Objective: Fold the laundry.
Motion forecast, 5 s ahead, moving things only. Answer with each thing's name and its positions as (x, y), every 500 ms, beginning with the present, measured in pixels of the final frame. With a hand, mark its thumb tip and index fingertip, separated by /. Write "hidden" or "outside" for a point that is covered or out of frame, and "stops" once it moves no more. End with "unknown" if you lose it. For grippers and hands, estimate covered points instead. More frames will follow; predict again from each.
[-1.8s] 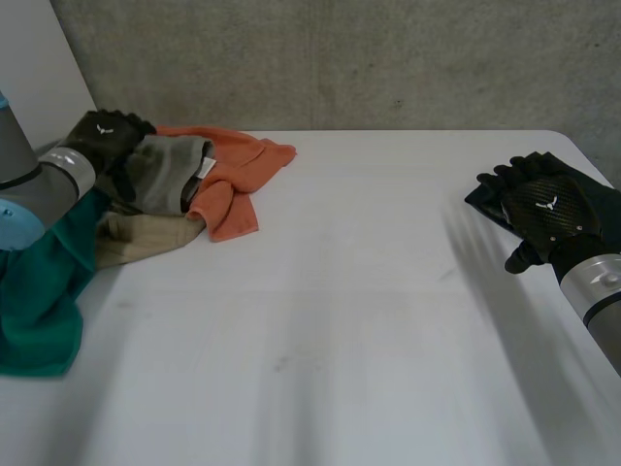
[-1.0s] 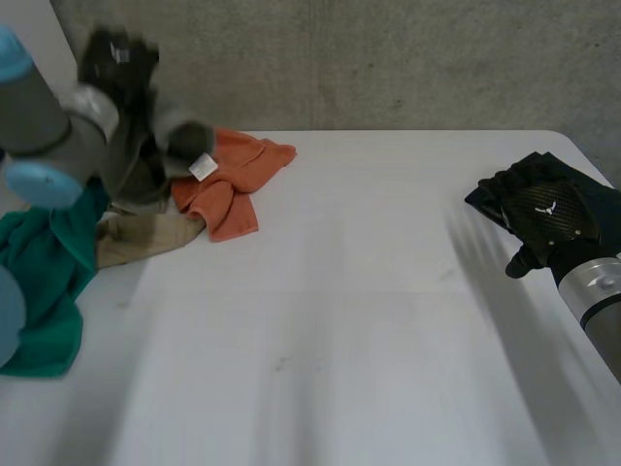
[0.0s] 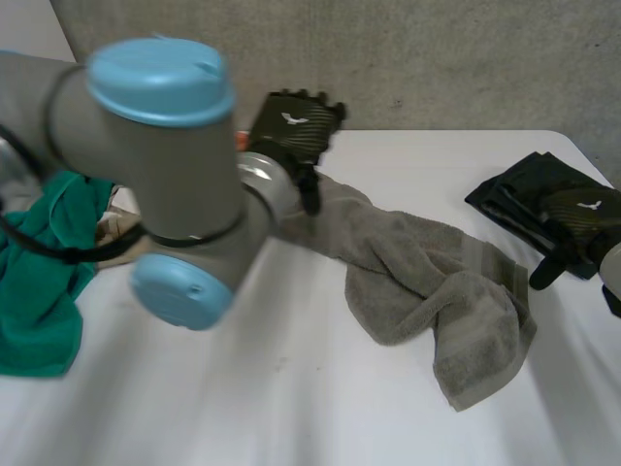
grey towel: (409, 276) (407, 263) (404, 250) (407, 254) (406, 248) (433, 212) (452, 191) (384, 226) (344, 251) (346, 263) (346, 268)
orange towel: (218, 172) (218, 172) (218, 172) (149, 152) (122, 167) (110, 180) (105, 178) stops
left robot hand: (312, 212)/(341, 113) (254, 215)/(280, 137) (195, 217)/(219, 161) (81, 117)/(87, 92) (85, 127)/(95, 72) (204, 209)/(228, 131) (283, 219)/(300, 177) (247, 182)/(254, 162) (255, 215)/(271, 187) (299, 286)/(328, 242) (319, 308)/(345, 271)
right robot hand: (535, 284)/(524, 209) (523, 279)/(506, 220) (510, 273)/(488, 231) (520, 285)/(502, 245) (522, 267)/(505, 226) (511, 176)/(493, 127) (526, 110)/(509, 59) (522, 192)/(508, 156) (501, 261)/(481, 223) (489, 298)/(457, 241) (489, 303)/(459, 261)

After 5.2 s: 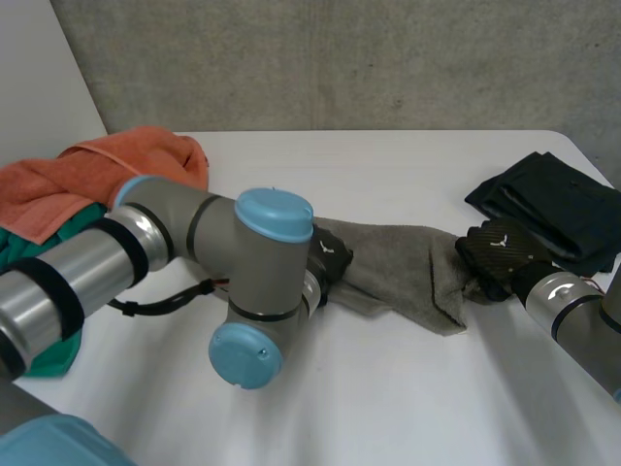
grey towel: (346, 268) (356, 266) (349, 276) (350, 276) (353, 275) (353, 261) (353, 243) (353, 229) (356, 228) (357, 227) (361, 300)
left robot hand: (321, 303)/(342, 276) (223, 210)/(240, 183) (229, 243)/(251, 185) (250, 267)/(274, 194) (229, 252)/(244, 225) (210, 254)/(224, 236) (191, 261)/(206, 241) (176, 266)/(192, 246) (176, 268)/(193, 246) (166, 271)/(183, 248) (140, 355)/(168, 329)
right robot hand: (493, 296)/(467, 270) (533, 269)/(518, 247) (508, 301)/(487, 243) (511, 347)/(501, 281) (524, 309)/(514, 273) (531, 296)/(518, 268) (536, 289)/(521, 264) (541, 284)/(525, 261) (550, 288)/(534, 265) (559, 286)/(543, 262) (598, 352)/(576, 333)

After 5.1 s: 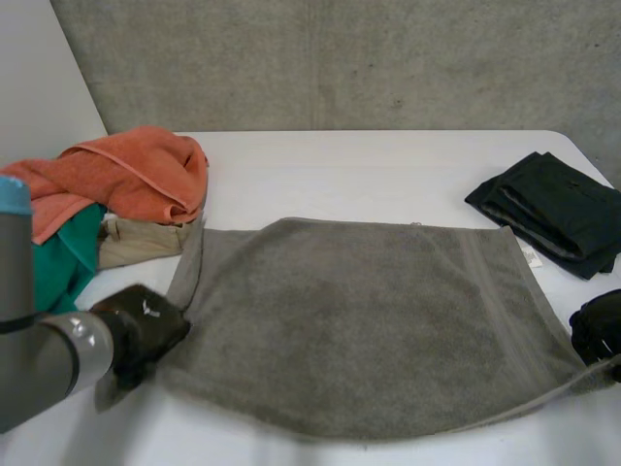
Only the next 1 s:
grey towel: (363, 325) (363, 272) (357, 270)
left robot hand: (134, 382)/(165, 355) (182, 226)/(200, 202) (174, 194)/(203, 124)
right robot hand: (609, 375)/(585, 357) (582, 273)/(569, 245) (588, 223)/(566, 179)

